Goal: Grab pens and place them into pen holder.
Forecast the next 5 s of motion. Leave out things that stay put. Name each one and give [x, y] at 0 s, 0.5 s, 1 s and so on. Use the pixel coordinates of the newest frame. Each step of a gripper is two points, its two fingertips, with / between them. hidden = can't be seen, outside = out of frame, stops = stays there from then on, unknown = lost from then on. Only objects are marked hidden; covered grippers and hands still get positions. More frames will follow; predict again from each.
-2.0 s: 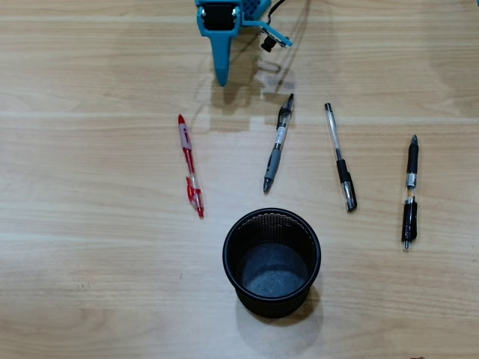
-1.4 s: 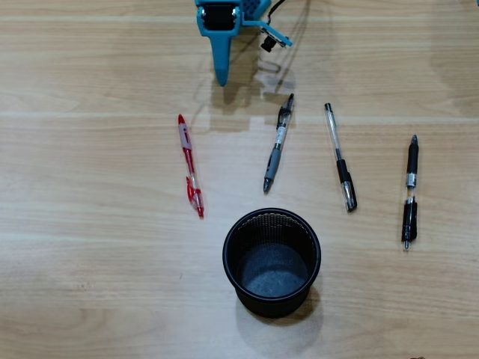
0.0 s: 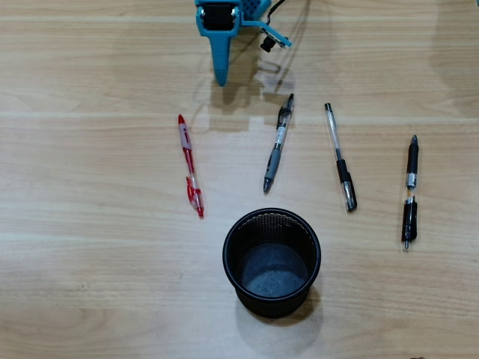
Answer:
red pen: [191, 166] [191, 166] [191, 166] [191, 166] [191, 166] [191, 166] hidden hidden [199, 168] [194, 146] [210, 133]
blue robot gripper: [222, 85]/[223, 82] [222, 85]/[223, 82] [217, 82]/[220, 79] [208, 81]/[213, 79] [196, 88]/[204, 86] [175, 116]/[205, 111] [169, 146]/[207, 139] [177, 167]/[206, 160] [192, 169]/[206, 168] [187, 142]/[202, 141] [201, 135]/[220, 134]

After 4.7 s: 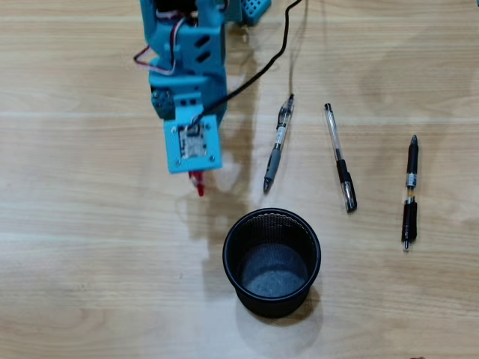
red pen: [192, 137] [222, 130] [256, 159] [296, 239] [266, 245] stops
blue robot gripper: [185, 132]/[201, 130] [212, 138]/[232, 136] [245, 174]/[267, 171] [286, 254]/[307, 249] [277, 259]/[308, 251] [271, 177]/[293, 172] [266, 96]/[278, 94] [279, 102]/[289, 100] [279, 135]/[292, 131] [267, 148]/[293, 136] [260, 150]/[287, 141]

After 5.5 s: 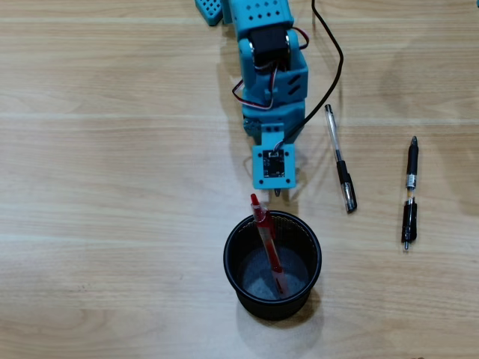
red pen: [268, 245] [268, 245] [268, 245] [268, 245] [267, 247] [261, 250] [257, 252] stops
pen with gray grip: [276, 144] [278, 112] [289, 130] [310, 190] [284, 241] [259, 276] stops
blue robot gripper: [269, 142]/[282, 141] [269, 117]/[287, 116] [281, 140]/[301, 137] [302, 205]/[323, 197] [279, 247]/[303, 240] [279, 248]/[314, 240] [314, 222]/[340, 215] [364, 123]/[370, 122] [395, 116]/[400, 113] [387, 132]/[393, 131] [355, 121]/[362, 120]

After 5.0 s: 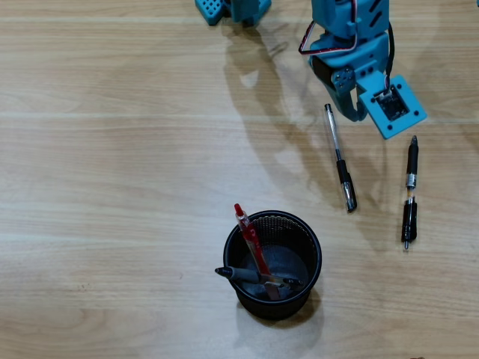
clear capped pen: [341, 158] [341, 158] [341, 158] [343, 157] [344, 158] [346, 137] [338, 157] [329, 176] [313, 216] [285, 243] [264, 263]
blue robot gripper: [355, 121]/[362, 120] [323, 147]/[356, 134] [317, 163]/[352, 149] [338, 159]/[350, 153] [339, 160]/[350, 153] [335, 136]/[350, 130] [324, 164]/[341, 159] [313, 191]/[333, 189] [300, 232]/[320, 229] [289, 243]/[320, 236] [311, 237]/[335, 232]

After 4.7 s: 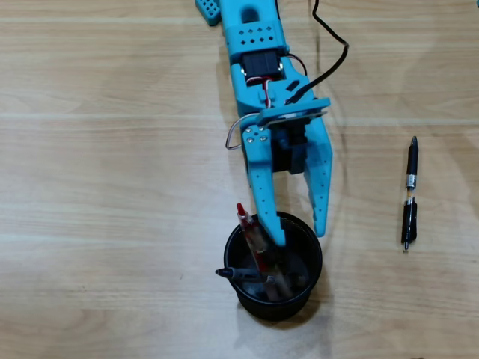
clear capped pen: [267, 257] [262, 267] stops
blue robot gripper: [282, 245]/[320, 236] [331, 232]/[345, 229] [342, 174]/[351, 174] [366, 106]/[371, 104] [448, 101]/[452, 98] [459, 144]/[466, 141] [400, 158]/[408, 156] [416, 170]/[425, 167] [423, 187]/[438, 177] [389, 196]/[425, 180] [392, 186]/[425, 171]

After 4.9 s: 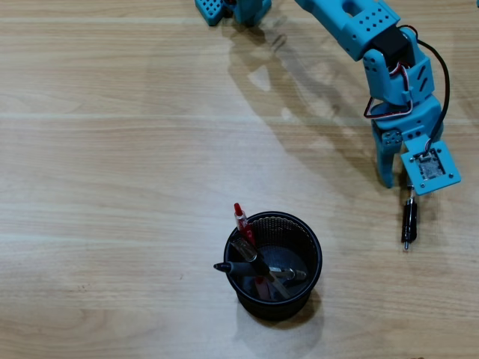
black retractable pen: [410, 193] [422, 194] [428, 193] [414, 203] [403, 196] [371, 186] [305, 201] [292, 218] [292, 238] [287, 258] [285, 268]
blue robot gripper: [389, 188]/[424, 171] [405, 181]/[425, 171] [411, 178]/[425, 171] [392, 188]/[407, 179] [369, 189]/[388, 179] [335, 193]/[357, 183] [284, 212]/[306, 204] [274, 226]/[295, 218] [271, 236]/[299, 228] [277, 231]/[298, 228] [281, 191]/[290, 193]

